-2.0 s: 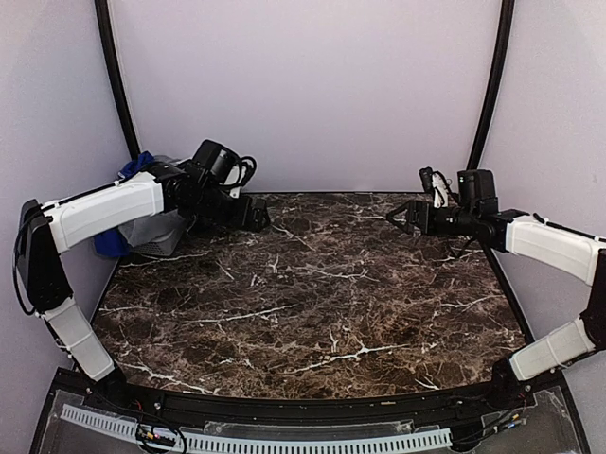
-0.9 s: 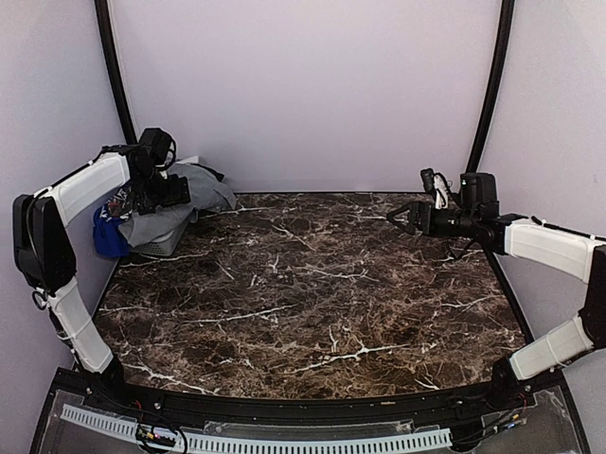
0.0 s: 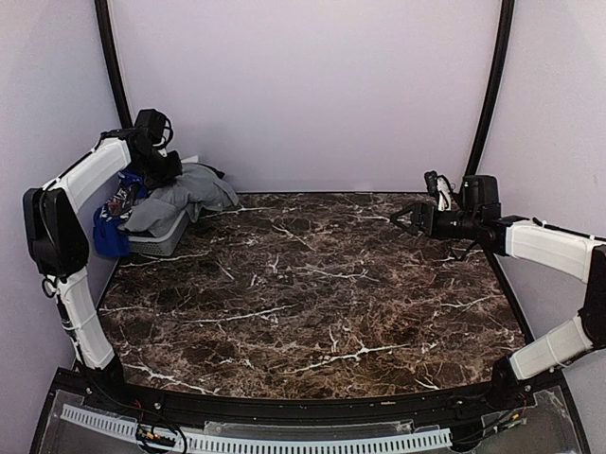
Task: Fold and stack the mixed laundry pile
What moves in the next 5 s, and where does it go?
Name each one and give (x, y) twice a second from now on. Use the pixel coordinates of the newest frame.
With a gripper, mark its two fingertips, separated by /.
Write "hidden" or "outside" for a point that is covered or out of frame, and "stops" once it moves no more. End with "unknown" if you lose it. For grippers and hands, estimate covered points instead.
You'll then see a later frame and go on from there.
blue printed t-shirt: (116, 213) (116, 201) (121, 208) (128, 216) (128, 217) (128, 219) (108, 182) (144, 116) (318, 217) (344, 284) (345, 288)
grey button-up shirt: (177, 199) (176, 170) (177, 178) (183, 198) (181, 200) (181, 201) (180, 201) (176, 201) stops
robot's left gripper: (176, 181)/(177, 181) (169, 86)/(170, 86) (165, 55)/(165, 55) (138, 136)/(162, 117) (107, 204)/(137, 182) (132, 209)/(144, 201) (92, 132)/(94, 130) (141, 20)/(142, 19) (320, 129)/(321, 129) (279, 222)/(309, 231) (268, 282)/(287, 285)
robot's right gripper: (391, 218)/(412, 223) (391, 218)/(410, 223) (390, 218)/(409, 223) (390, 218)/(409, 223) (389, 217)/(407, 222) (388, 218)/(406, 224) (389, 218)/(407, 224) (389, 211)/(407, 217) (405, 199)/(424, 205) (417, 211)/(437, 217) (372, 261)/(388, 259)

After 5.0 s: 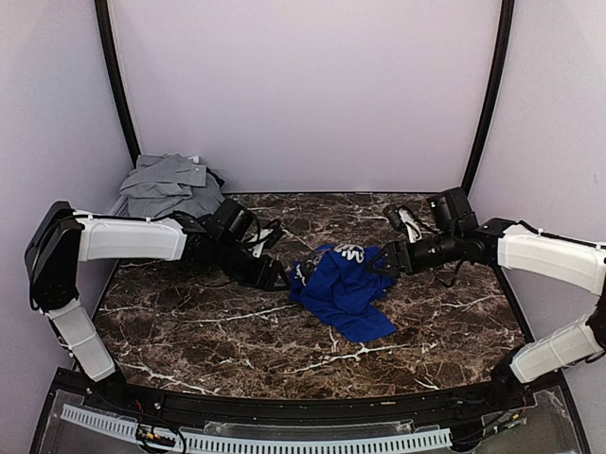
blue printed t-shirt: (345, 288) (345, 290) (337, 289) (325, 284) (323, 283) (322, 288) (332, 276) (331, 276) (320, 288) stops
robot's left gripper: (271, 284)/(290, 287) (294, 301)/(308, 303) (296, 297)/(296, 297) (263, 252)/(264, 252) (273, 275)/(293, 285) (244, 297)/(271, 310) (250, 279)/(252, 279) (226, 216)/(227, 216) (221, 246)/(245, 248) (213, 249)/(238, 251) (215, 254)/(240, 255)
robot's right gripper: (366, 268)/(382, 265) (338, 296)/(353, 289) (342, 297)/(351, 293) (398, 264)/(399, 264) (419, 253)/(420, 253) (422, 248)/(423, 248) (428, 234)/(428, 234) (441, 205)/(441, 205) (414, 227)/(439, 230) (410, 276)/(426, 280) (404, 293)/(413, 296)

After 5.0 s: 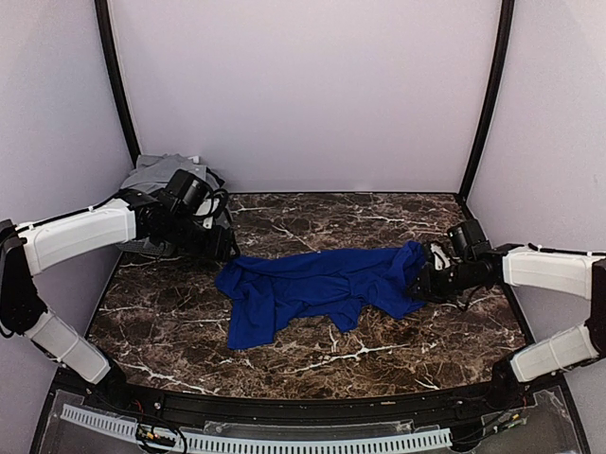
blue printed t-shirt: (320, 288) (320, 288) (320, 288) (320, 288) (320, 288) (320, 288) (321, 288) (328, 287) (336, 283) (340, 283) (341, 290)
robot's left gripper: (215, 254)/(240, 255) (217, 254)/(241, 254) (218, 254)/(241, 254) (217, 263)/(241, 263) (216, 267)/(240, 267) (214, 268)/(240, 268) (202, 274)/(225, 273) (212, 279)/(231, 279) (237, 268)/(238, 268) (231, 236)/(232, 236) (218, 265)/(219, 266)
robot's right gripper: (404, 293)/(413, 296) (402, 301)/(411, 304) (400, 303)/(410, 307) (401, 292)/(402, 292) (399, 295)/(403, 296) (395, 300)/(402, 303) (398, 287)/(398, 287) (422, 247)/(423, 247) (429, 236)/(430, 236) (445, 206)/(446, 206) (459, 248)/(460, 249)

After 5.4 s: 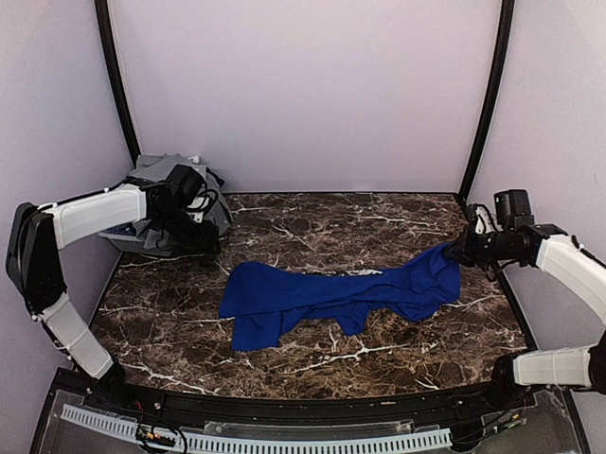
blue printed t-shirt: (342, 295) (342, 296) (343, 295) (345, 295) (345, 293) (349, 273) (348, 235) (348, 218) (348, 232) (349, 295) (349, 308)
robot's left gripper: (199, 250)/(220, 251) (199, 299)/(215, 297) (218, 318)/(232, 316) (215, 312)/(229, 312) (225, 314)/(229, 314) (216, 227)/(217, 226) (195, 147)/(196, 147) (134, 106)/(135, 106) (104, 78)/(104, 77) (204, 155)/(205, 154) (243, 227)/(244, 227)
robot's right gripper: (443, 251)/(444, 251) (444, 255)/(444, 256) (444, 254)/(445, 255) (444, 253)/(444, 254) (443, 253)/(444, 253) (450, 206)/(450, 206) (467, 134)/(468, 135) (530, 100)/(530, 100) (604, 58)/(604, 58) (485, 146)/(486, 146) (432, 200)/(433, 200)

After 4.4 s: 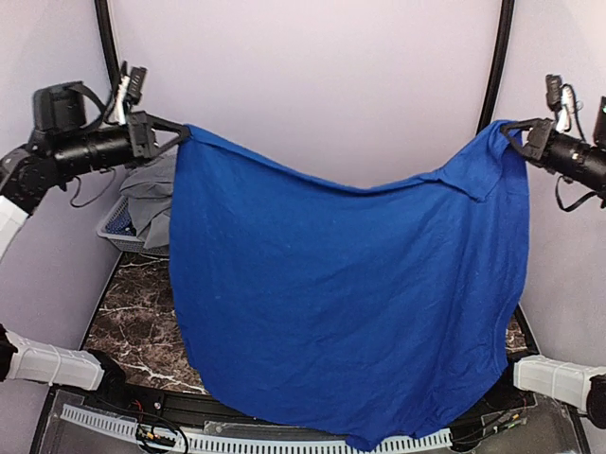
blue printed t-shirt: (348, 293) (350, 311) (341, 287) (338, 295) (336, 303) stops
robot's left gripper: (188, 132)/(189, 132) (243, 226)/(244, 225) (239, 202)/(239, 202) (238, 216)/(239, 215) (227, 221)/(228, 221) (223, 240)/(224, 239) (223, 246)/(224, 246) (221, 248)/(222, 248) (224, 236)/(245, 235) (267, 228)/(287, 229) (347, 265)/(359, 266)
robot's right gripper: (499, 128)/(500, 128) (436, 197)/(436, 197) (420, 186)/(420, 186) (419, 211)/(419, 211) (429, 224)/(430, 224) (426, 266)/(426, 266) (417, 266)/(418, 266) (425, 270)/(425, 271) (416, 267)/(417, 268) (422, 253)/(425, 256) (426, 248)/(427, 249)

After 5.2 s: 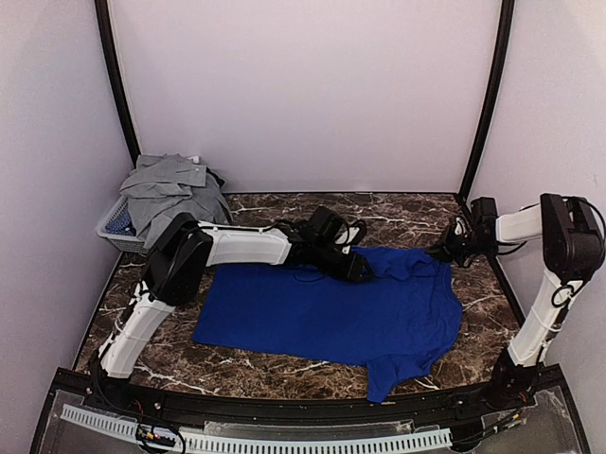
robot's left gripper: (359, 275)/(372, 277) (357, 278)/(370, 279) (337, 261)/(350, 260) (318, 243)/(331, 241) (317, 244)/(331, 242) (318, 244)/(331, 241) (316, 244)/(329, 241) (316, 244)/(329, 241) (331, 247)/(344, 246) stops
robot's right gripper: (426, 251)/(427, 251) (435, 247)/(440, 253) (420, 231)/(430, 234) (391, 268)/(398, 268) (390, 272)/(399, 271) (394, 276)/(398, 275) (392, 253)/(393, 253) (395, 250)/(406, 250) (394, 241)/(400, 241) (383, 265)/(389, 264) (383, 254)/(390, 254)

